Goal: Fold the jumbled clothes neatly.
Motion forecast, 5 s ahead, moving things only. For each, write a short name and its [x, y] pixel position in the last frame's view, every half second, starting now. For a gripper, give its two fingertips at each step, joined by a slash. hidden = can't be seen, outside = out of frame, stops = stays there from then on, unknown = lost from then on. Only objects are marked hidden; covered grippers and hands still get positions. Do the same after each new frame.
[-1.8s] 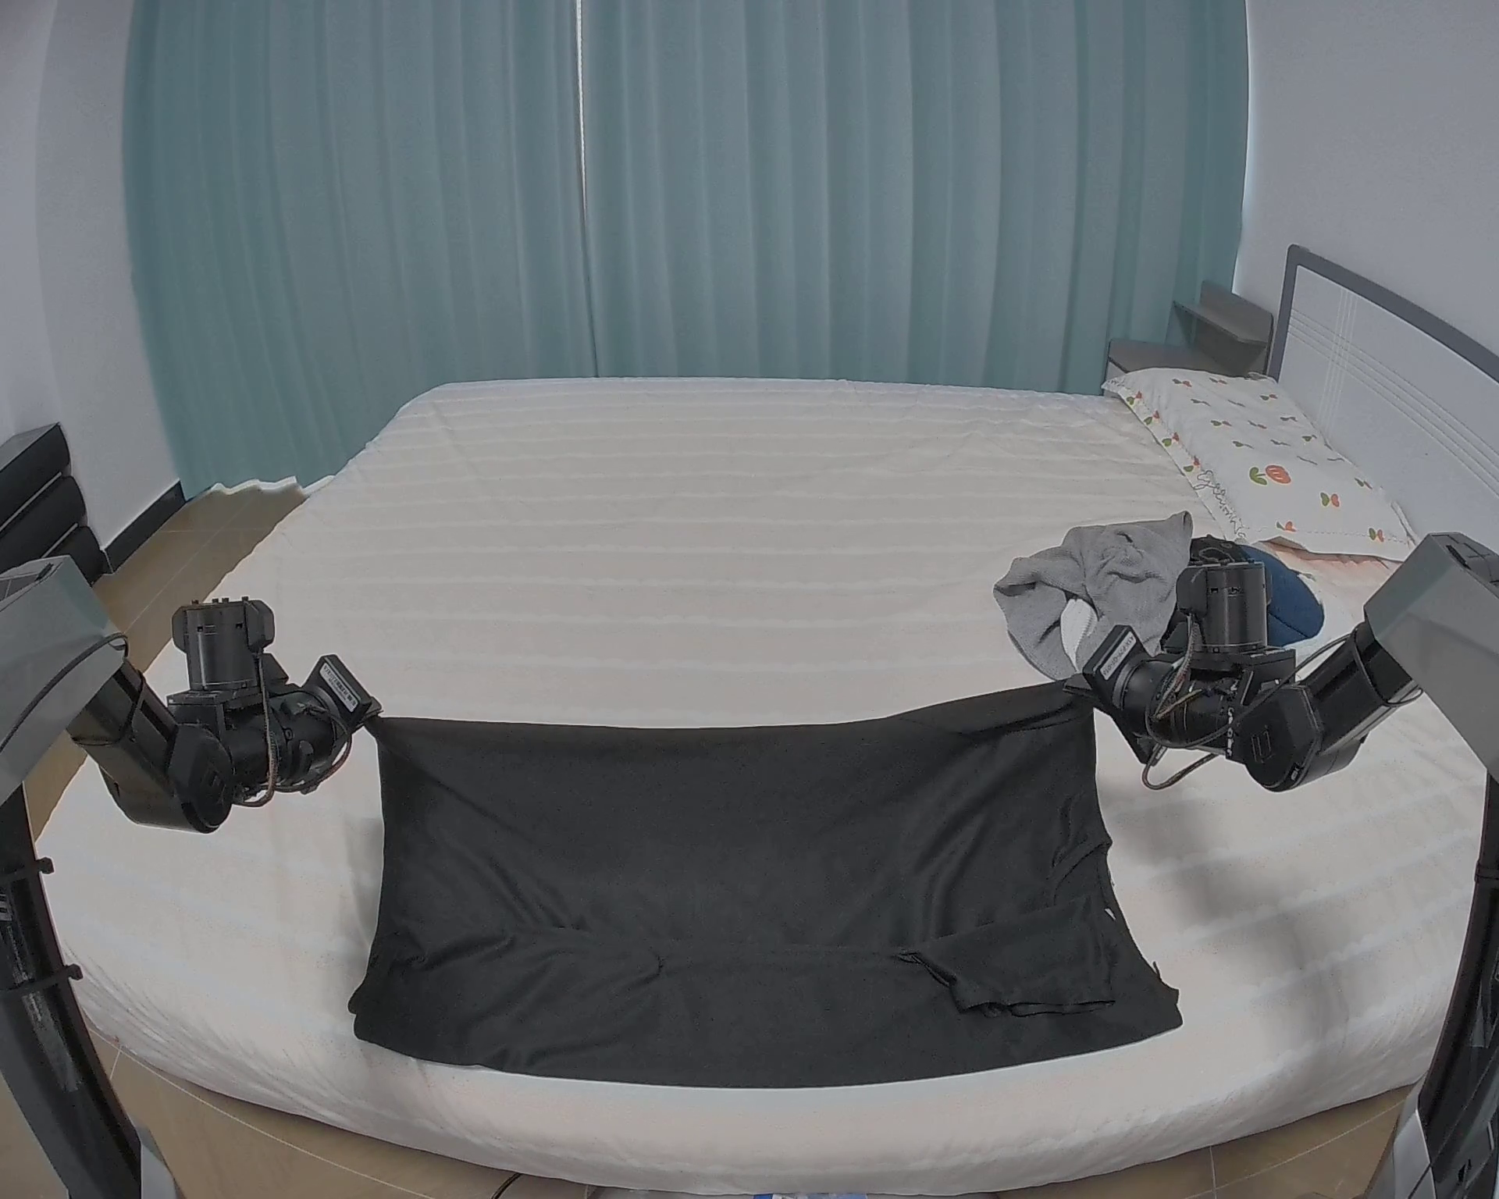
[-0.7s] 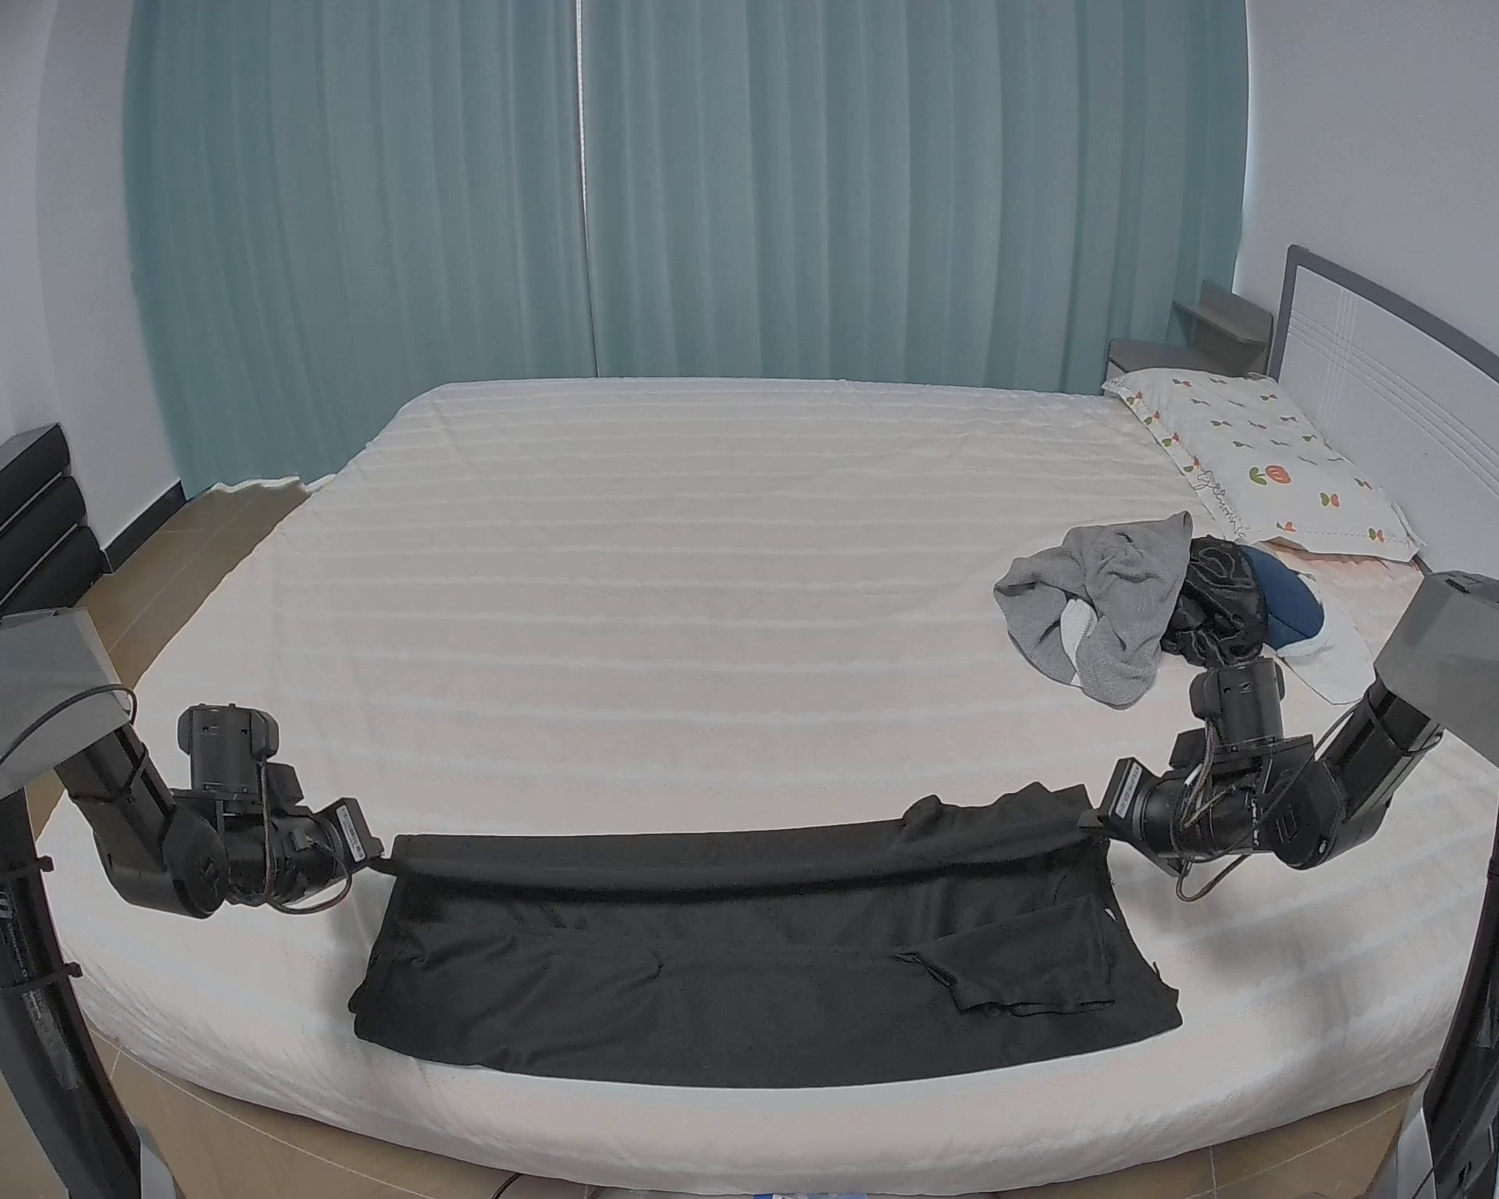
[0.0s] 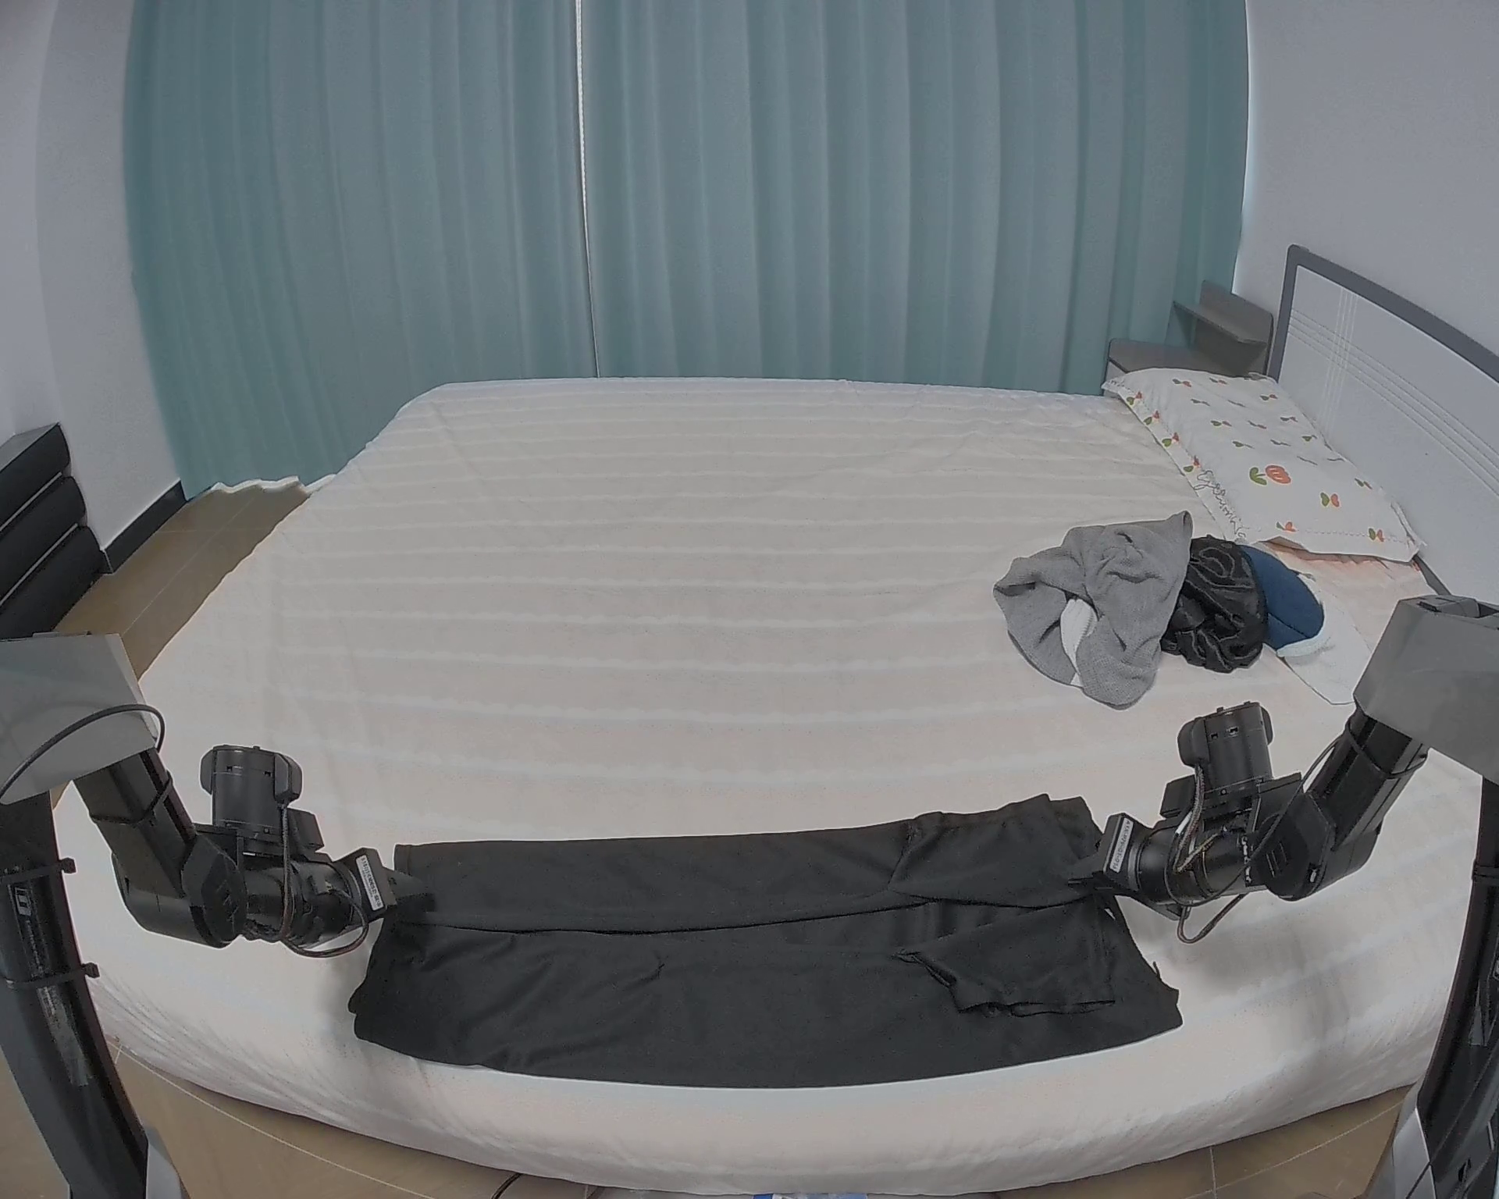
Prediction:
black T-shirt: [766, 948] [766, 948] [765, 947] [764, 946] [764, 946] [764, 946] [764, 946] [764, 946] [764, 948] [761, 927] [761, 895]
robot's left gripper: [367, 914]/[425, 888] [356, 872]/[423, 818] [395, 852]/[453, 798] [412, 821]/[415, 817] [394, 815]/[397, 812] [396, 820]/[399, 816] [396, 820]/[399, 816] [396, 821]/[399, 817] [363, 856]/[418, 788] [355, 909]/[408, 833] [355, 954]/[417, 890]
robot's right gripper: [1072, 858]/[1099, 873] [1071, 771]/[1133, 831] [1073, 758]/[1123, 828] [1071, 767]/[1120, 837] [1068, 752]/[1116, 821] [1057, 755]/[1102, 817] [1078, 785]/[1081, 789] [1085, 784]/[1088, 788] [1080, 750]/[1123, 822] [1104, 784]/[1144, 864] [1108, 796]/[1146, 876]

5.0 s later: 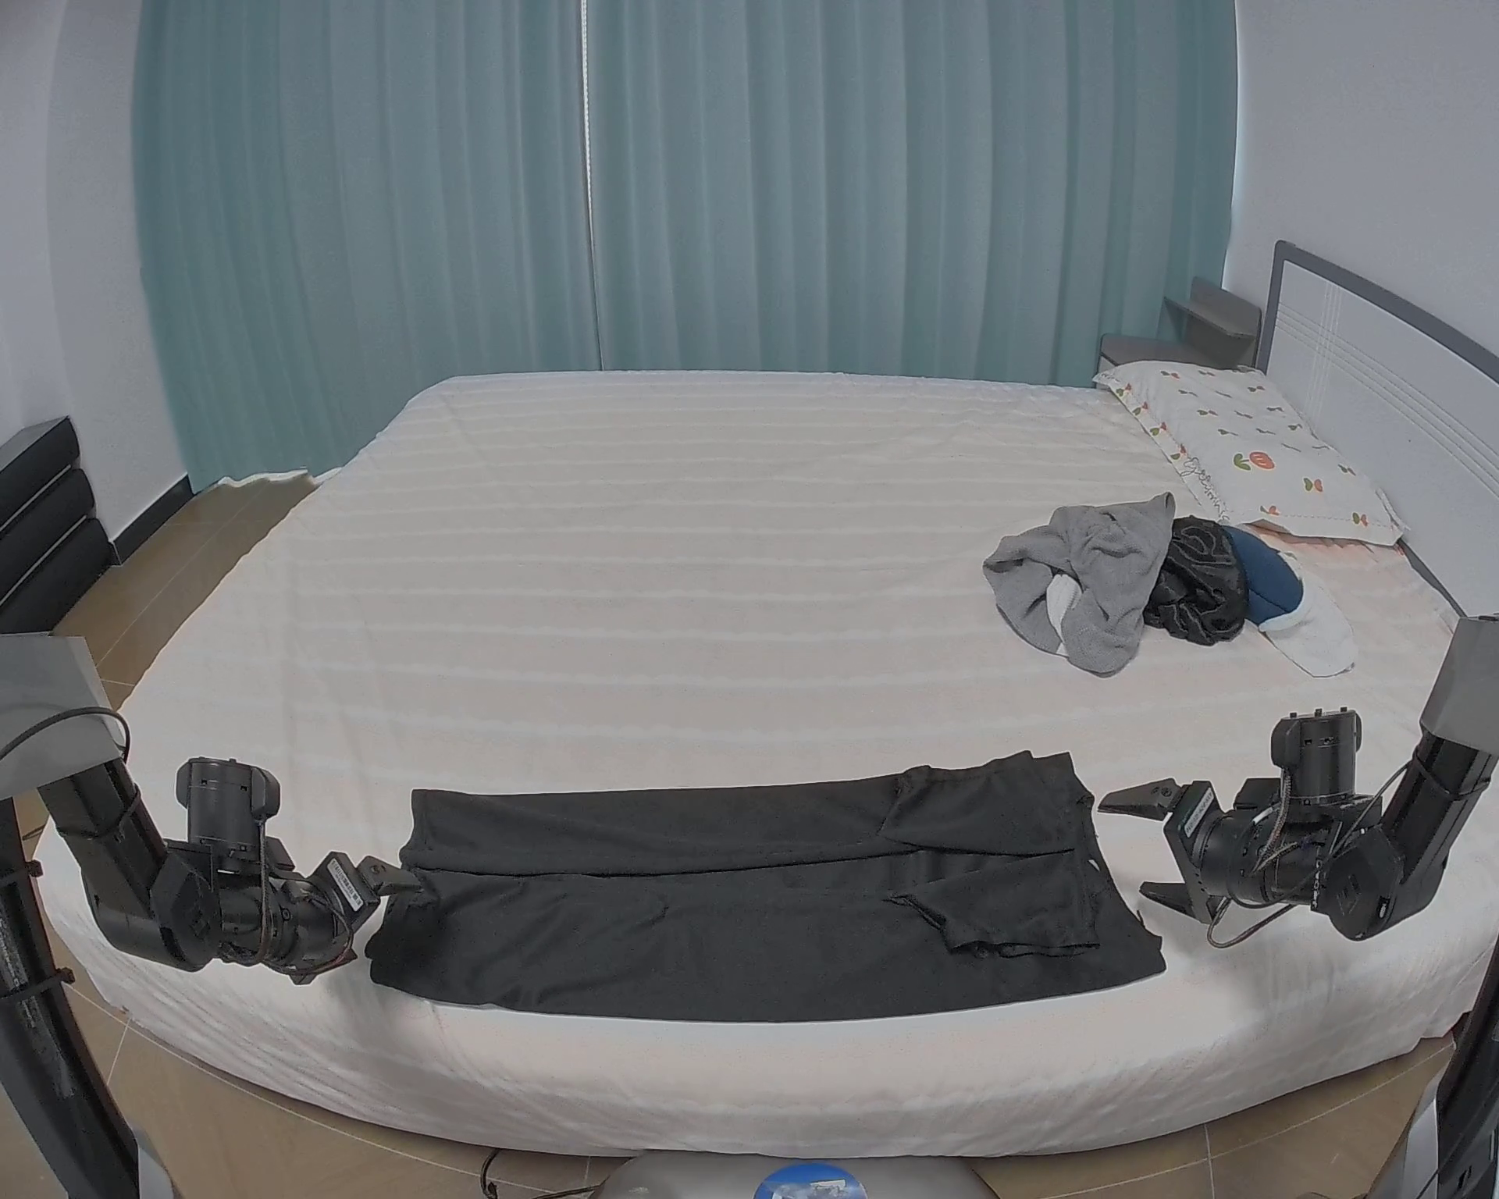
robot's left gripper: [355, 954]/[417, 890] [380, 947]/[385, 943] [367, 958]/[371, 955] [337, 934]/[405, 872] [390, 876]/[455, 812] [418, 876]/[422, 873] [395, 867]/[399, 864] stops
robot's right gripper: [1108, 796]/[1146, 876] [1105, 803]/[1144, 883] [1104, 805]/[1143, 884] [1105, 803]/[1144, 883] [1101, 808]/[1140, 887] [1099, 812]/[1139, 890] [1100, 808]/[1139, 886] [1095, 803]/[1136, 875] [1069, 799]/[1116, 859] [1077, 842]/[1091, 856] [1090, 845]/[1093, 848]

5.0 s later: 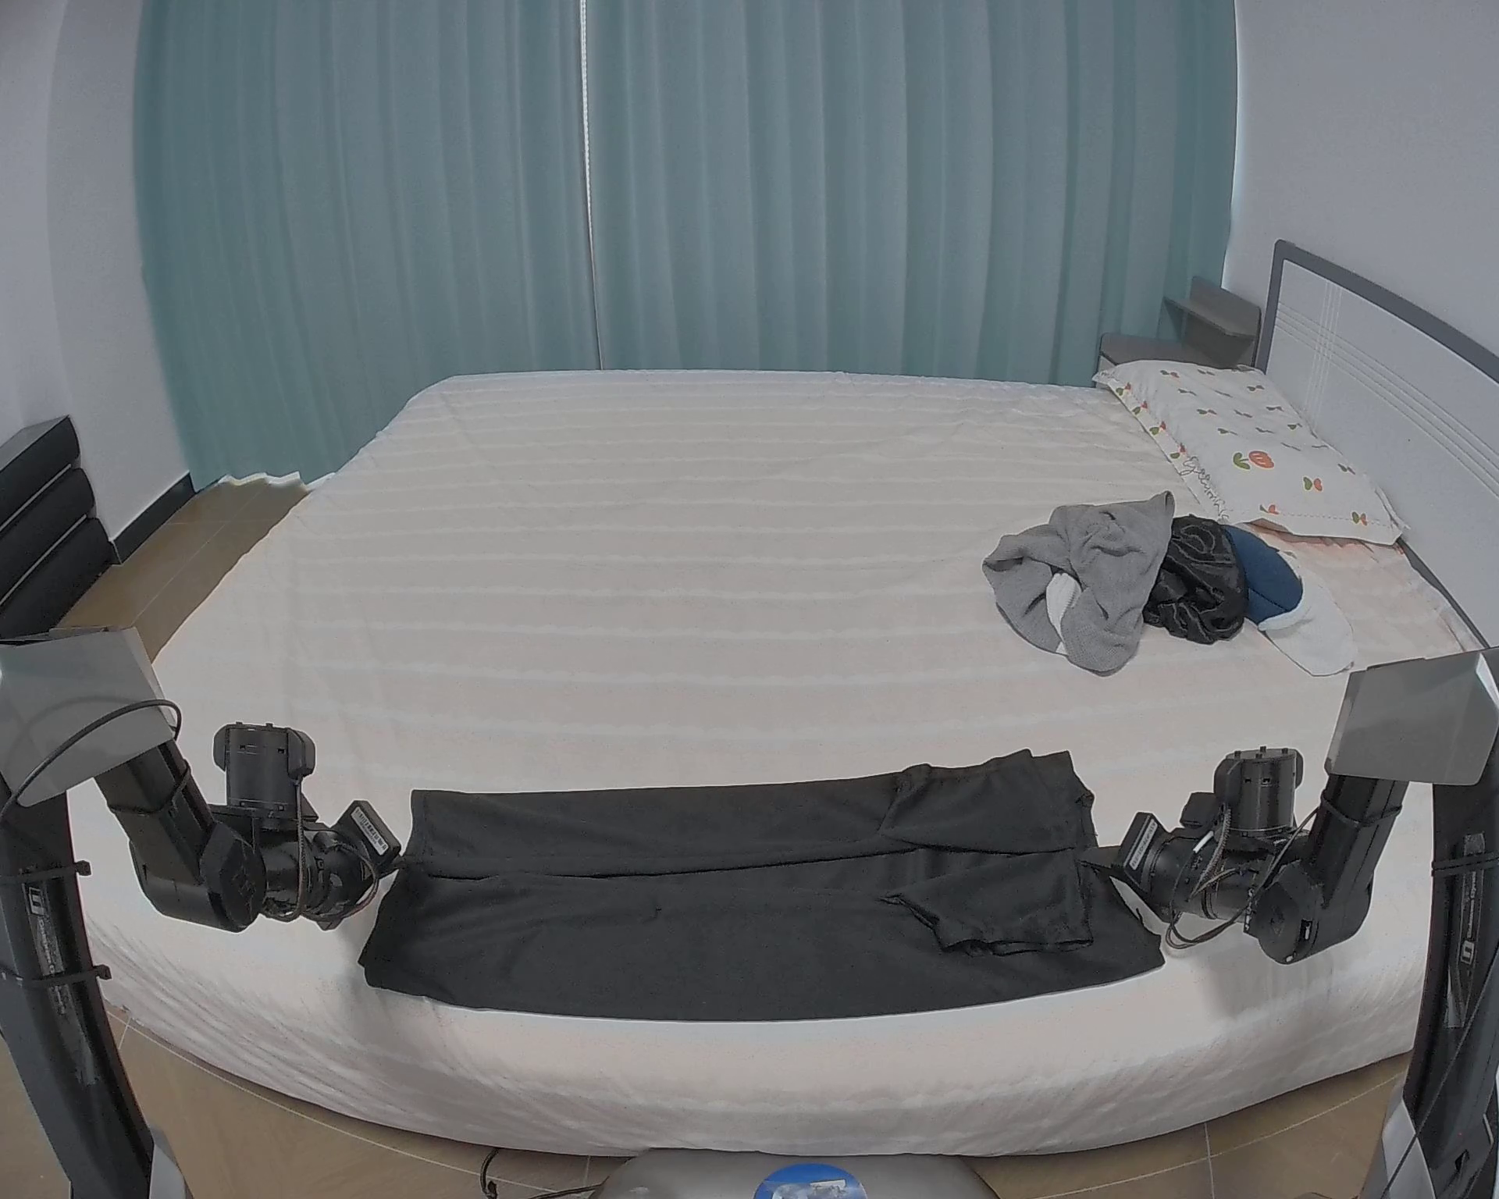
robot's left gripper: [396, 864]/[399, 860] [392, 853]/[395, 849] [390, 819]/[393, 815] [427, 790]/[430, 787] [395, 809]/[432, 761] [413, 815]/[455, 775] [420, 796]/[423, 793] [394, 816]/[449, 758] [391, 825]/[436, 752] stops
robot's right gripper: [1090, 845]/[1093, 848] [1099, 838]/[1101, 841] [1086, 801]/[1123, 854] [1109, 780]/[1144, 846] [1106, 786]/[1142, 852] [1105, 787]/[1139, 855] [1104, 789]/[1138, 857] [1092, 787]/[1127, 859] [1017, 850]/[1064, 923] [997, 868]/[1047, 943] [993, 870]/[1039, 934]

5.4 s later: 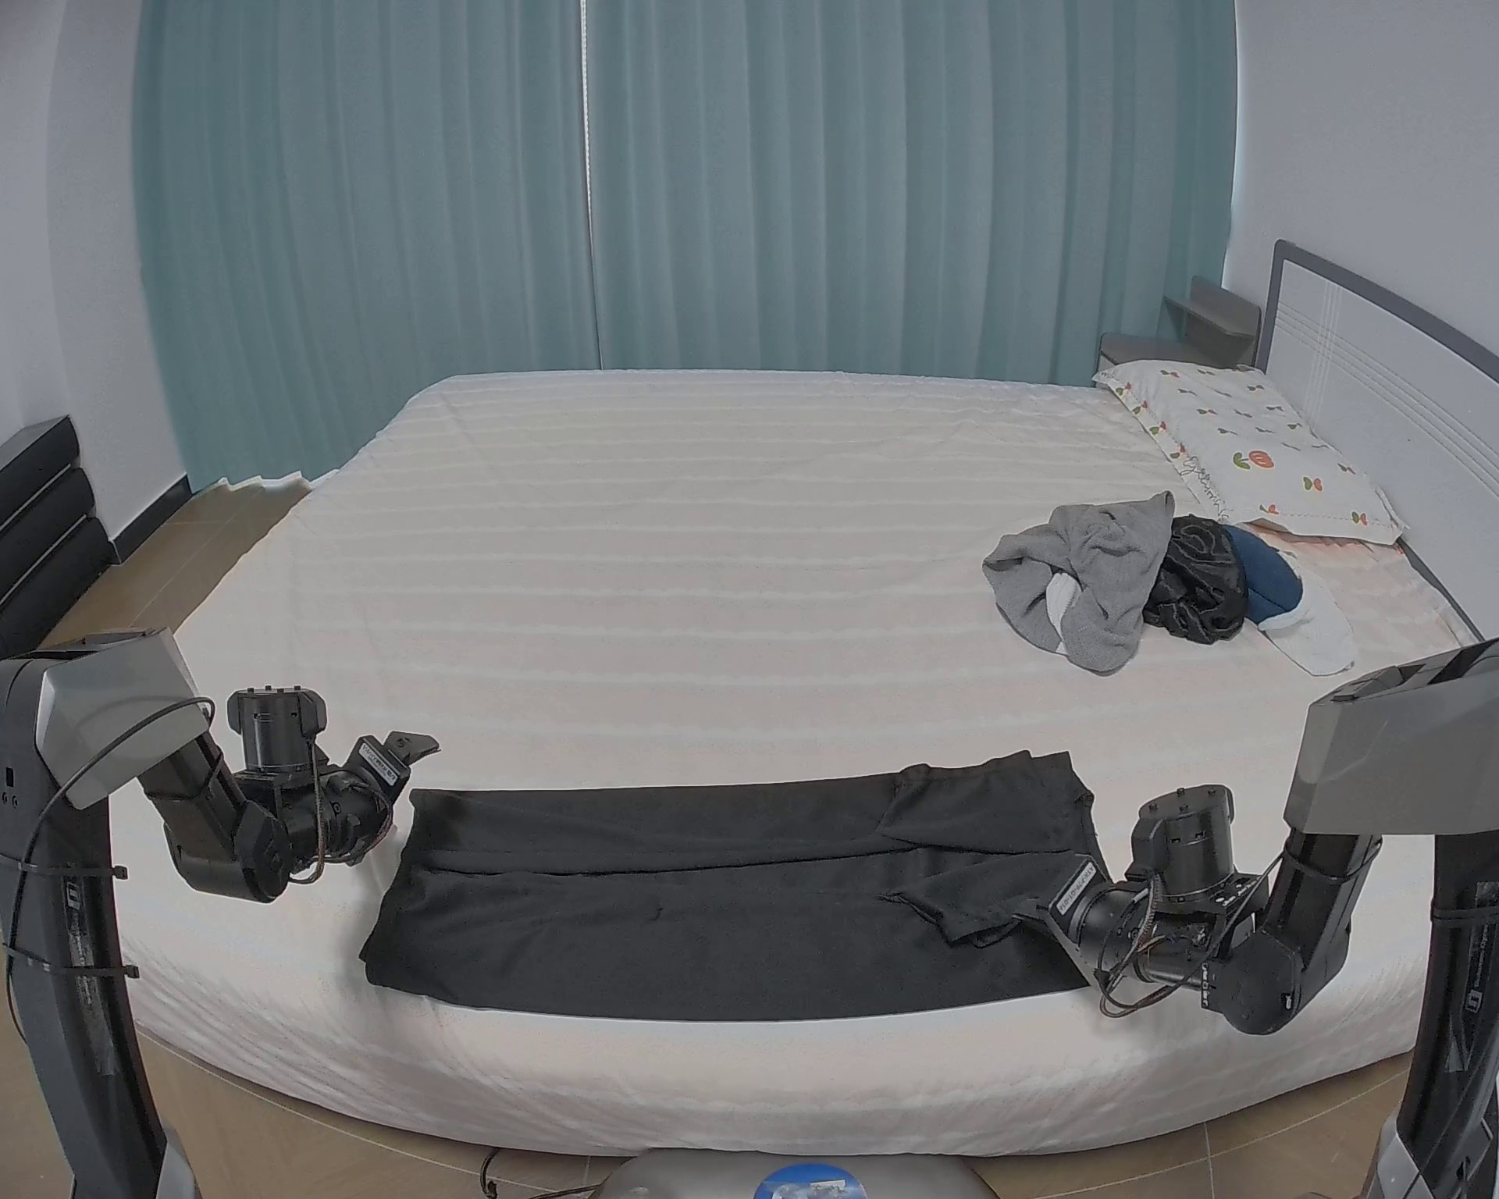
black T-shirt: [761, 895] [761, 895] [761, 895] [761, 895] [761, 895] [761, 895] [761, 895] [761, 895] [761, 867] [761, 859] [721, 857]
robot's left gripper: [389, 820]/[433, 747] [388, 822]/[433, 749] [386, 823]/[431, 750] [379, 831]/[440, 774] [409, 857]/[487, 831] [403, 878]/[484, 853] [446, 872]/[452, 871] [442, 867]/[448, 865] [447, 830]/[453, 827] [467, 811]/[473, 807] [521, 803]/[528, 799]
robot's right gripper: [1024, 898]/[1027, 902] [1025, 925]/[1028, 928] [1002, 892]/[1067, 956] [1079, 801]/[1127, 878] [1093, 798]/[1136, 876] [1088, 804]/[1132, 882] [1085, 806]/[1130, 884] [1100, 795]/[1141, 874] [1127, 772]/[1163, 853] stops

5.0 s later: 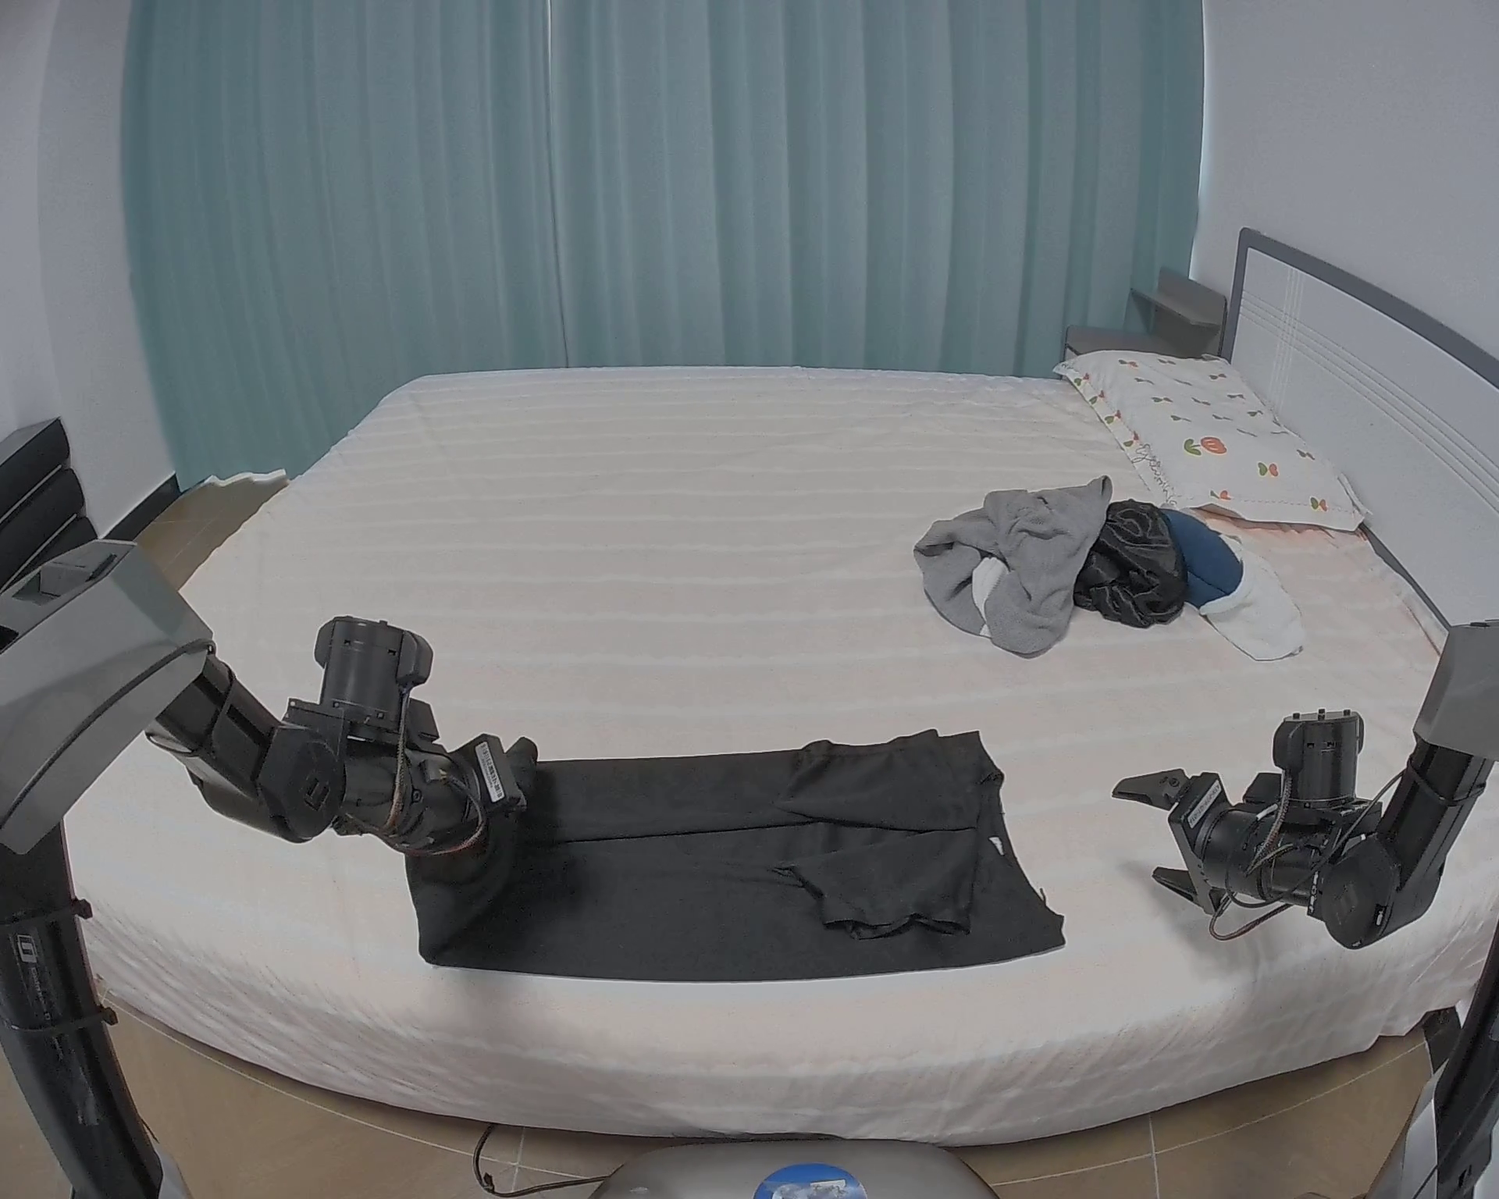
black T-shirt: [721, 857] [700, 864] [678, 871] [656, 878] [656, 878] [691, 880] [779, 881] [841, 883] [874, 888] [900, 892] [903, 892]
robot's left gripper: [521, 803]/[528, 799] [629, 761]/[637, 756] [705, 775]/[714, 771] [706, 801]/[808, 736] [668, 770]/[766, 690] [556, 840]/[633, 756] [506, 873]/[566, 782] [507, 893]/[566, 805] stops
robot's right gripper: [1124, 780]/[1161, 861] [1119, 782]/[1157, 863] [1114, 786]/[1153, 866] [1111, 791]/[1150, 870] [1111, 795]/[1150, 874] [1072, 804]/[1120, 879] [955, 861]/[1046, 906] [876, 866]/[991, 881] [947, 868]/[1057, 871] [1052, 907]/[1156, 915] [1123, 924]/[1219, 932]

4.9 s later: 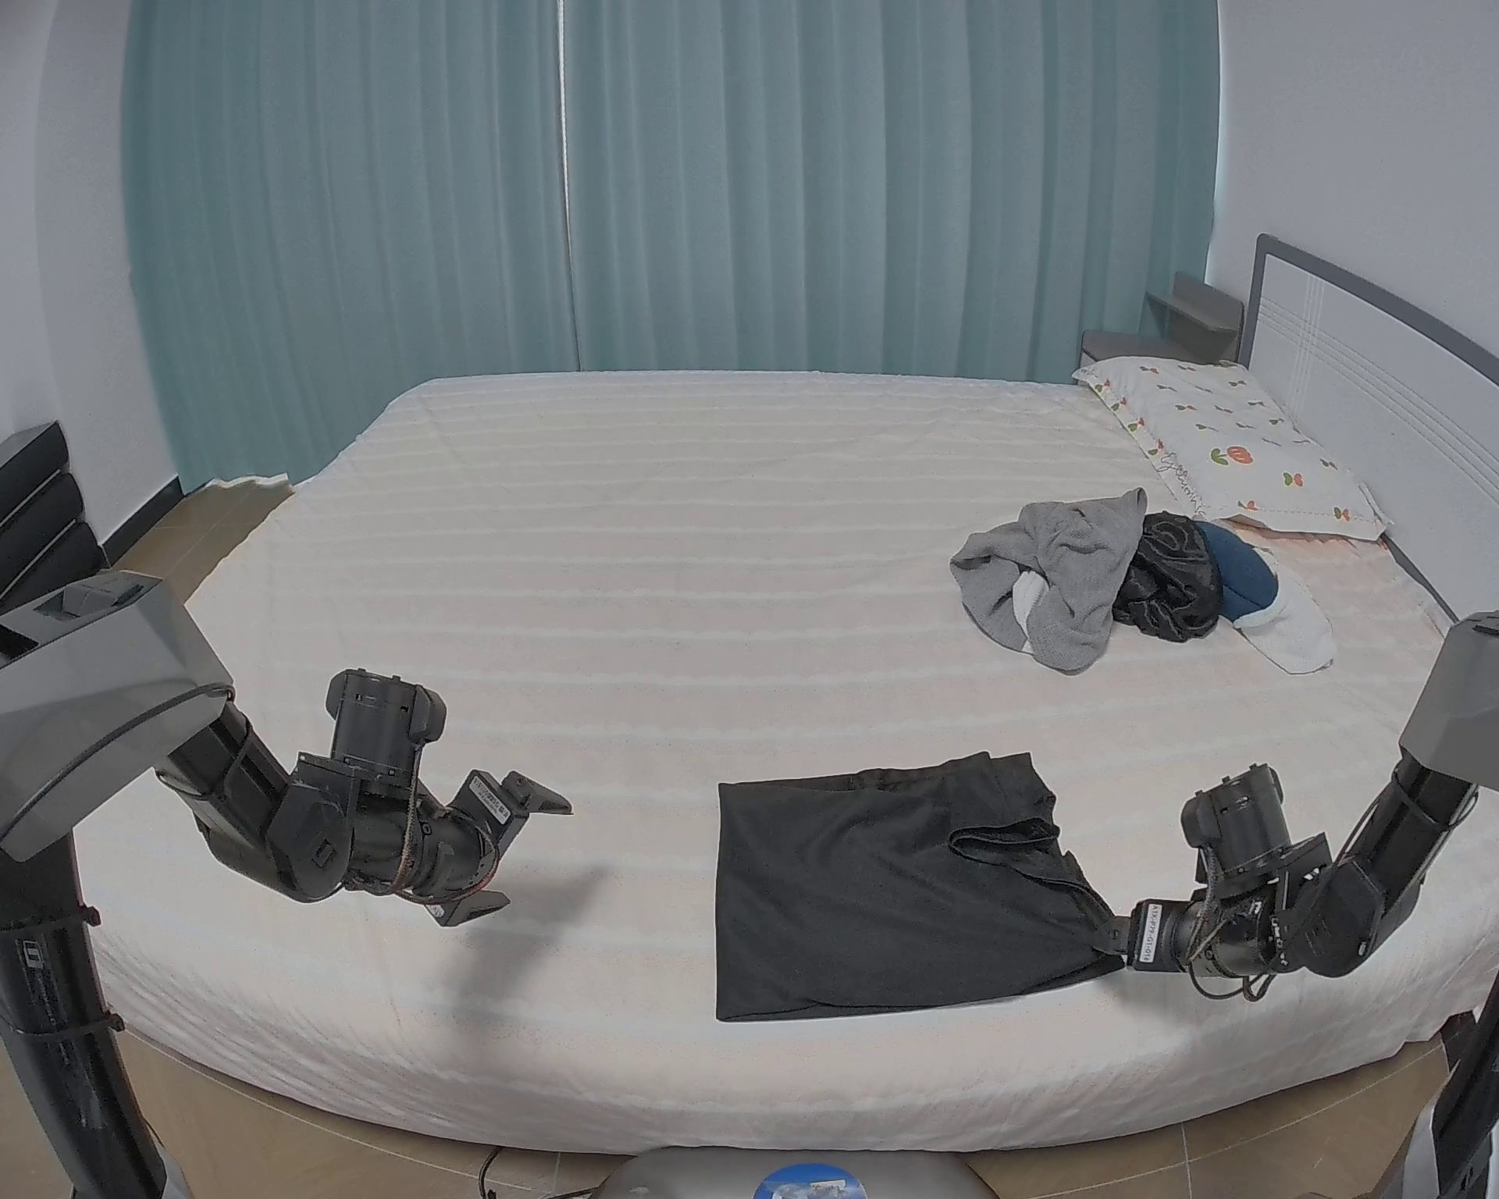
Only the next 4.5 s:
black T-shirt: [902, 892] [904, 892] [907, 913] [909, 931] [909, 934] [910, 934] [909, 928] [905, 902] [861, 899] [790, 905]
robot's left gripper: [507, 897]/[566, 810] [506, 897]/[566, 810] [506, 898]/[566, 811] [507, 901]/[568, 815] [507, 901]/[568, 815] [507, 901]/[568, 815] [515, 909]/[577, 823] [518, 900]/[580, 813] [541, 877]/[603, 788] [570, 834]/[644, 759]
robot's right gripper: [1110, 929]/[1208, 936] [1105, 846]/[1194, 876] [944, 818]/[1035, 860] [861, 861]/[954, 901] [932, 804]/[1017, 849] [1038, 765]/[1112, 814] [1032, 756]/[1097, 815] [1033, 757]/[1098, 816] [1023, 747]/[1089, 805] [962, 748]/[1032, 803]

